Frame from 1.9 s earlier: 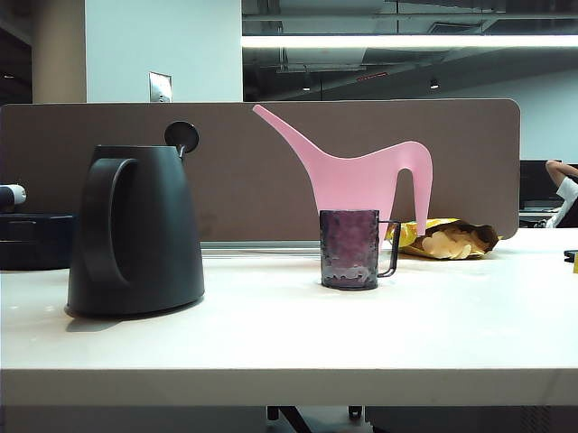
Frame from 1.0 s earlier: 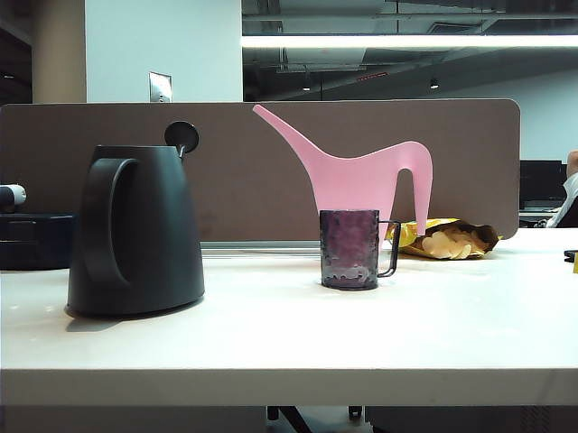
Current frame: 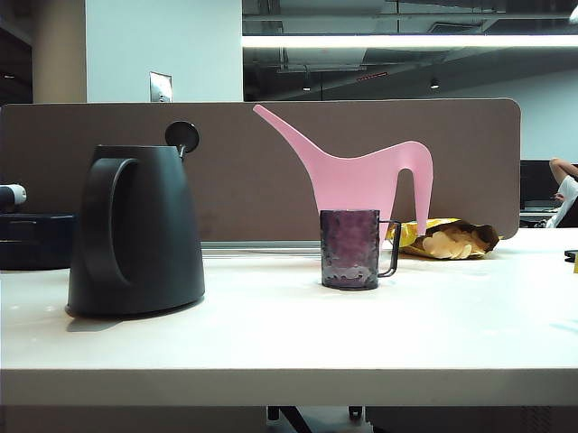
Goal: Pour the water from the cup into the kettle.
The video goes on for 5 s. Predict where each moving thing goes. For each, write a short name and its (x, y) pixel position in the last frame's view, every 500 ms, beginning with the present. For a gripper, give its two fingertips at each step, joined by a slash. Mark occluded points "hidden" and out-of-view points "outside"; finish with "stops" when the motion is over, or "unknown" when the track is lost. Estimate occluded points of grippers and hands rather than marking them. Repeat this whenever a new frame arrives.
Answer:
dark textured glass cup: (354, 249) (354, 249) (354, 249) (354, 249) (354, 249) (355, 231) (355, 131) (280, 71) (228, 79) (195, 79) (194, 96)
robot's right gripper: outside (450, 112)/(493, 134) (419, 220)/(463, 241) (389, 232)/(430, 252) (378, 236)/(417, 254) (374, 255)/(376, 256) (375, 148)/(377, 149) (299, 63)/(301, 63) (249, 62)/(251, 61) (209, 56)/(211, 54) (197, 65)/(198, 63)

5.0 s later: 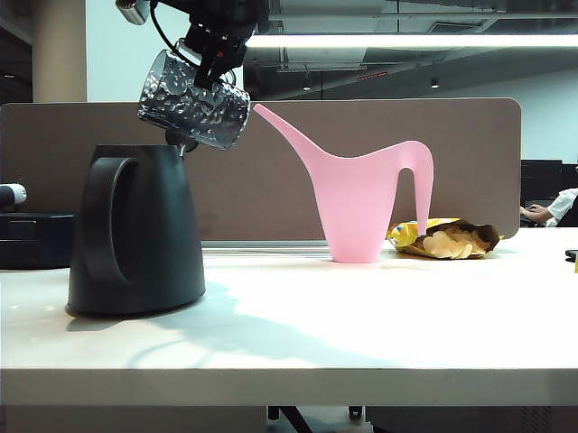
dark textured glass cup: (194, 97) (195, 105) (190, 102) (186, 95) (183, 91) (174, 87) (169, 103) (171, 104) (202, 66) (256, 2) (308, 25)
robot's right gripper: (196, 65)/(197, 63) (188, 73)/(189, 71) (175, 56)/(176, 54) (173, 52)/(174, 49) (169, 50)/(169, 47) (157, 44)/(157, 40) (151, 60)/(151, 57) (154, 60)/(154, 57) (173, 10)/(173, 7) outside (349, 4)/(351, 4)

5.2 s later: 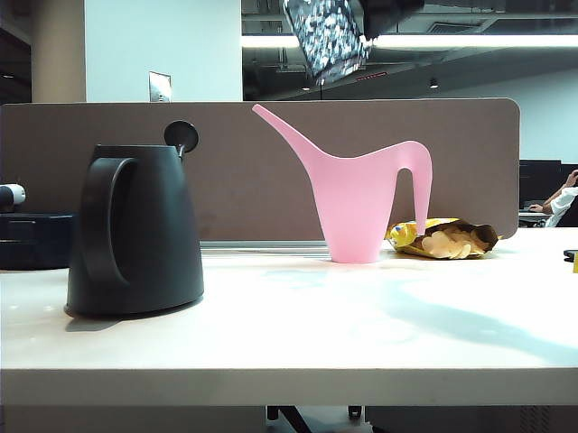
dark textured glass cup: (328, 34) (341, 107) (368, 161) (368, 208) (373, 239) (382, 248) stops
robot's right gripper: (353, 31)/(356, 31) (369, 118)/(372, 119) (394, 176)/(397, 176) (395, 229)/(397, 230) (402, 249)/(405, 249) (410, 257)/(413, 257) (404, 248)/(421, 250) (412, 251)/(431, 253) (427, 229)/(443, 230) (479, 154)/(481, 154) outside

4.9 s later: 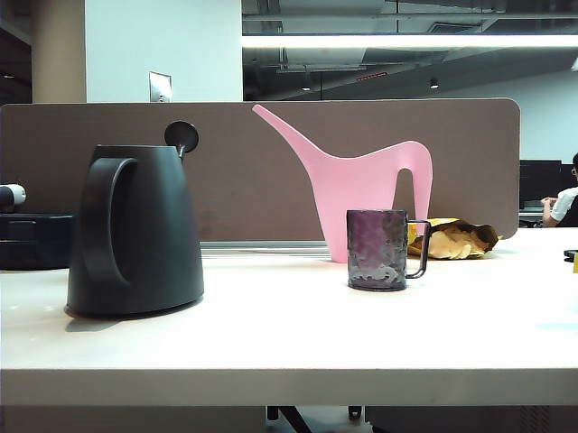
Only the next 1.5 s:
robot's right gripper: (567, 46)/(569, 47) outside outside outside

